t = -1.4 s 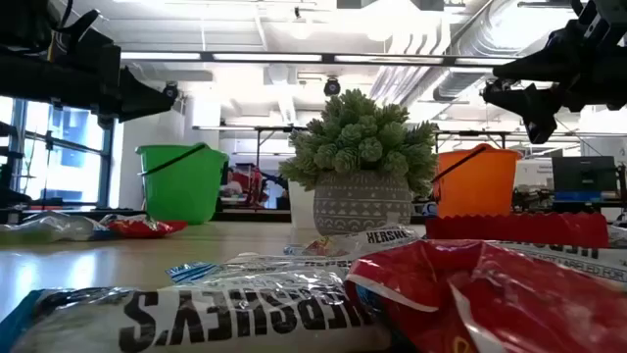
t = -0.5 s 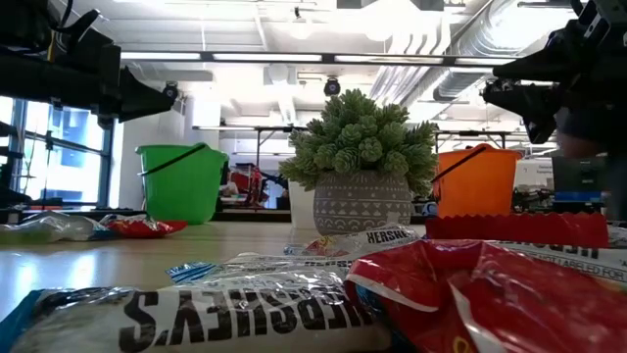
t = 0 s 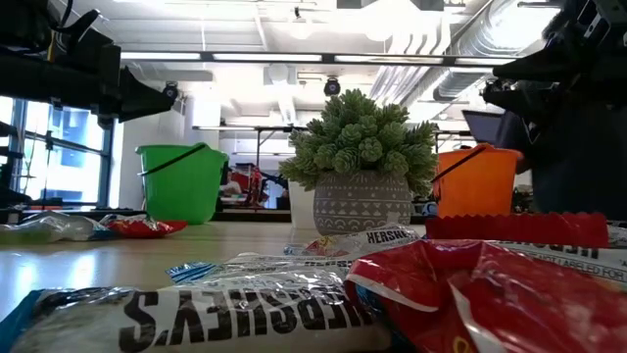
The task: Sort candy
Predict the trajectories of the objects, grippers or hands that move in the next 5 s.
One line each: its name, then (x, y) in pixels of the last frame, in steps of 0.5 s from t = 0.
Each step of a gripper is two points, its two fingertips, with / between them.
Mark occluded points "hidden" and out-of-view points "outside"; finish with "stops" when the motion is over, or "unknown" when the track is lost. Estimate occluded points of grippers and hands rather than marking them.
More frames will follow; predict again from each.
robot's left gripper: (172, 106)/(174, 101) (172, 106)/(174, 102) (172, 106)/(174, 101) (172, 106)/(174, 102) (171, 106)/(174, 102) (171, 106)/(174, 101) (171, 108)/(174, 99) (169, 110)/(172, 101) (169, 108)/(172, 100) (174, 75)/(176, 66) (197, 47)/(199, 39)

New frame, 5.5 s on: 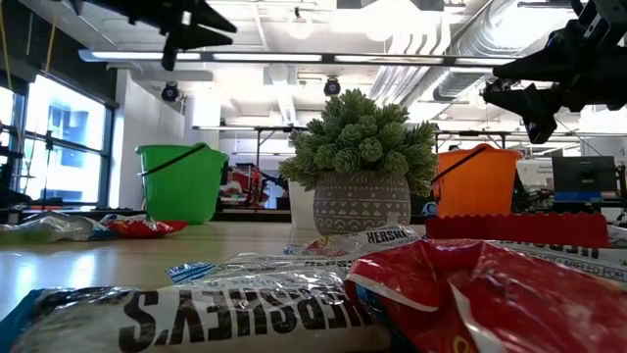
robot's left gripper: (236, 40)/(239, 32) (253, 61)/(257, 52) (266, 44)/(269, 35) (267, 43)/(270, 34) (273, 1)/outside outside outside outside outside outside outside
robot's right gripper: (493, 74)/(484, 97) (486, 74)/(481, 98) (485, 71)/(481, 99) (499, 27)/(491, 59) (540, 60)/(545, 82) (599, 143)/(601, 149) (590, 151)/(592, 157) (538, 79)/(543, 88) (538, 89)/(538, 98) (583, 167)/(581, 167) (596, 234)/(598, 231)

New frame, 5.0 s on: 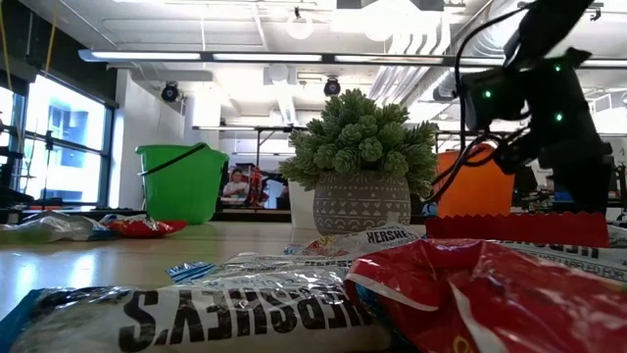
robot's right gripper: (596, 234)/(598, 231) (592, 244)/(596, 239) (585, 227)/(587, 224) (587, 233)/(589, 228) (590, 245)/(594, 242) (582, 225)/(582, 225) (471, 134)/(471, 134) (470, 140)/(471, 140) (471, 138)/(481, 140) (511, 121)/(516, 125) (556, 176)/(561, 178)

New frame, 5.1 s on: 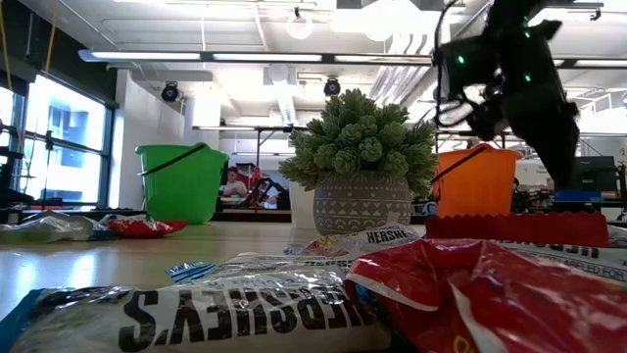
red wrapped candy: hidden hidden hidden (520, 153) (457, 111) hidden hidden hidden hidden hidden hidden
robot's right gripper: (566, 190)/(571, 192) (569, 241)/(575, 240) (574, 234)/(575, 234) (520, 150)/(520, 151) (458, 121)/(459, 121) (458, 133)/(468, 134) (468, 114)/(479, 122) (466, 133)/(472, 140) (493, 208)/(502, 212) (484, 217)/(484, 218) (484, 217)/(485, 218)

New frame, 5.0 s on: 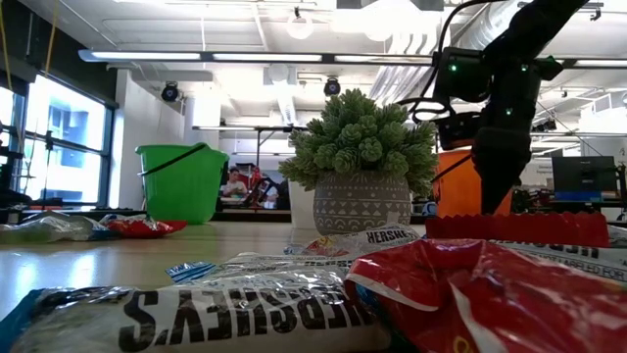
teal wrapped candy: hidden hidden hidden hidden (498, 175) (458, 120) hidden hidden hidden hidden hidden
robot's right gripper: (484, 217)/(485, 218) (495, 226)/(495, 228) (499, 244)/(499, 243) (509, 239)/(510, 239) (498, 174)/(498, 174) (460, 126)/(461, 126) (472, 138)/(478, 137) (490, 126)/(498, 126) (482, 109)/(496, 110) (515, 190)/(537, 190) (505, 244)/(531, 249)

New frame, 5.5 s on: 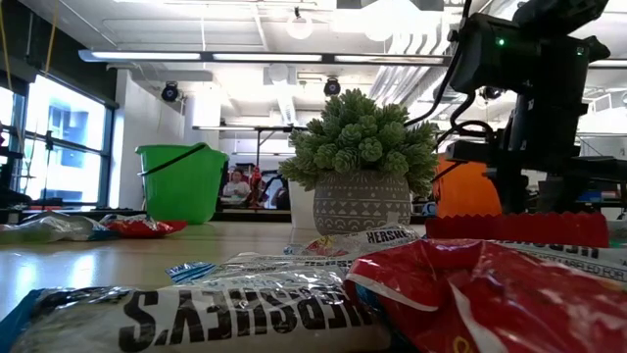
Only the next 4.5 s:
silver wrapped candy: hidden hidden (515, 197) (501, 151) (487, 106) (476, 121) (475, 127) hidden hidden hidden
robot's right gripper: (522, 251)/(540, 253) (537, 248)/(537, 248) (522, 189)/(522, 189) (494, 105)/(494, 105) (491, 103)/(491, 103) (477, 119)/(477, 119) (482, 129)/(482, 129) (477, 131)/(490, 132) (508, 105)/(521, 110) (531, 95)/(542, 100)

